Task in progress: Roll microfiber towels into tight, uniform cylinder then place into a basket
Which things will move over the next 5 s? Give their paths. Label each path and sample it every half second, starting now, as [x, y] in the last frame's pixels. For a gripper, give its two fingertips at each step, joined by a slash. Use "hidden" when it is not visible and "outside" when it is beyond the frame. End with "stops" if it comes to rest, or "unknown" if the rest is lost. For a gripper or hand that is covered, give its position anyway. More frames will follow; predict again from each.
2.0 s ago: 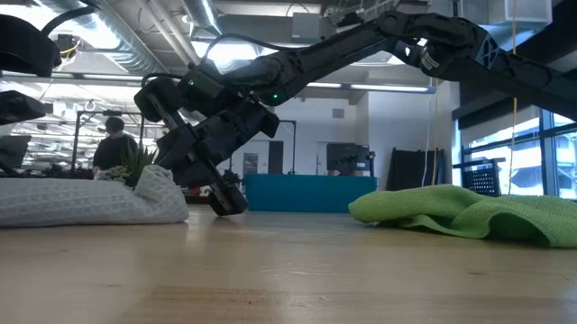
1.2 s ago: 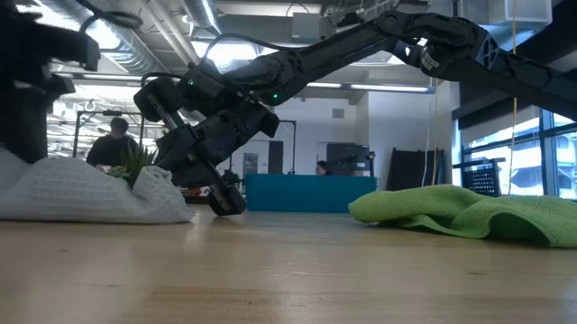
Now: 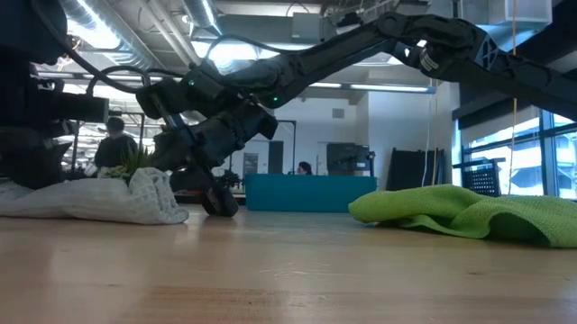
robot's left gripper: [56, 210]/[56, 210] [54, 211]/[54, 211] [52, 212]/[52, 212] [52, 212]/[52, 212] [53, 212]/[53, 212] [53, 211]/[53, 211] [59, 207]/[56, 211] [66, 204]/[64, 207] stops
robot's right gripper: [130, 192]/[136, 200] [131, 180]/[145, 200] [149, 146]/[159, 162] [155, 140]/[162, 146] [133, 200]/[142, 198] [137, 215]/[147, 213] [136, 216]/[146, 214] [144, 164]/[153, 164] [130, 134]/[140, 137] [128, 132]/[139, 135] [124, 127]/[135, 130]

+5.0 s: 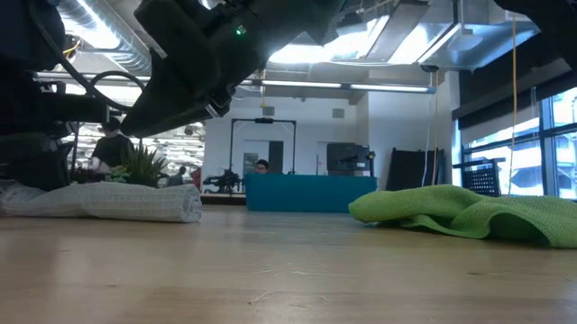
robot's right gripper: [124, 127]/[135, 130] [129, 127]/[144, 128] [119, 144]/[157, 143] [112, 127]/[150, 127] [97, 159]/[136, 155] [91, 188]/[131, 186] [104, 217]/[144, 216] [102, 224]/[144, 218] [114, 225]/[145, 221] [121, 217]/[134, 216] [123, 217]/[133, 216]

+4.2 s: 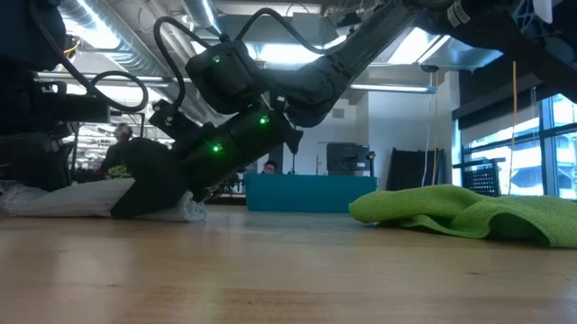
white waffle towel: [103, 200] [104, 199] [105, 199] [105, 199] [103, 198] [140, 164] [188, 121] [261, 125] [282, 142] [283, 156] [295, 171]
robot's left gripper: [69, 204]/[67, 207] [77, 200]/[75, 203] [74, 201]/[73, 204] [72, 201]/[70, 206] [74, 175]/[72, 179] [80, 109]/[76, 108] [34, 63]/[23, 55] [25, 58]/[14, 50] [49, 69]/[43, 64] [57, 73]/[53, 68] [57, 74]/[54, 69]
robot's right gripper: [118, 221]/[141, 218] [122, 217]/[133, 216] [123, 217]/[133, 216] [123, 216]/[132, 216] [123, 217]/[133, 217] [141, 204]/[146, 205] [205, 120]/[209, 120] [267, 119]/[270, 119] [290, 140]/[292, 139] [293, 161]/[295, 159] [300, 176]/[301, 175]

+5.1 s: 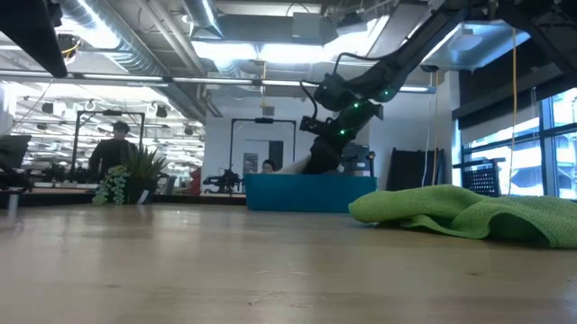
robot's left gripper: [61, 75]/[58, 70] [72, 79]/[71, 75] [72, 79]/[70, 75] [72, 79]/[70, 75] [67, 80]/[65, 75] stops
robot's right gripper: [302, 178]/[302, 177] [301, 193]/[302, 192] [301, 193]/[302, 190] [304, 196]/[307, 190] [306, 192]/[309, 187] [310, 191]/[313, 187] [312, 197]/[316, 192] [309, 195]/[311, 191] [312, 196]/[314, 189] [312, 195]/[315, 187] [309, 171]/[313, 164]

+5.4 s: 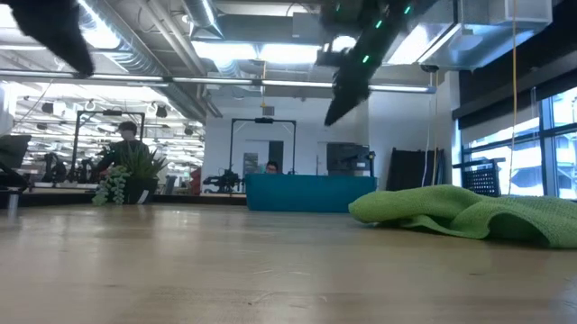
green microfiber towel: [478, 215] [478, 215] [478, 215] [475, 216] [473, 217] [453, 220] [422, 223] [391, 226] [354, 227] [315, 228] [276, 228]
robot's left gripper: [89, 74]/[89, 70] [125, 58]/[120, 52] [125, 59]/[119, 54] [123, 60]/[117, 55] [115, 57]/[107, 51] [92, 46]/[80, 39] [70, 38]/[55, 28] [63, 35]/[47, 25] [64, 36]/[47, 25] [64, 36]/[47, 26] [56, 35]/[40, 24]
robot's right gripper: [324, 126]/[325, 123] [373, 103]/[371, 107] [447, 133]/[430, 143] [526, 198]/[510, 185] [497, 208]/[507, 191] [419, 229]/[432, 222] [306, 215]/[322, 212] [350, 151]/[368, 145] [385, 240]/[407, 233] [309, 224]/[337, 230] [307, 136]/[327, 138]

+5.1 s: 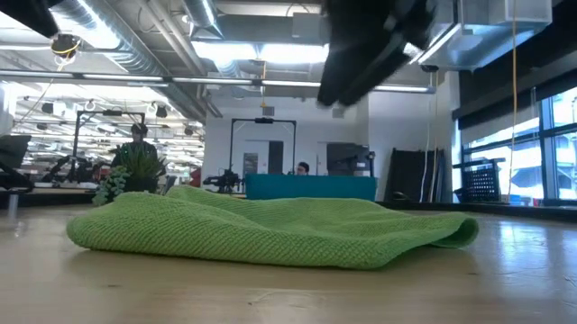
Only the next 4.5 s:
green microfiber towel: [269, 229] [269, 229] [269, 229] [269, 229] [269, 229] [265, 227] [256, 222] [250, 219] [234, 217] [221, 183]
robot's left gripper: [47, 31]/[30, 18] [4, 29]/outside [12, 41]/outside [15, 40]/outside stops
robot's right gripper: [321, 109]/[340, 110] [366, 105]/[388, 104] [447, 180]/[479, 174] [448, 209]/[468, 205] [472, 256]/[458, 235] [424, 225]/[418, 201] [398, 216]/[398, 200] [366, 201]/[367, 200] [335, 188]/[335, 188] [253, 94]/[253, 94]

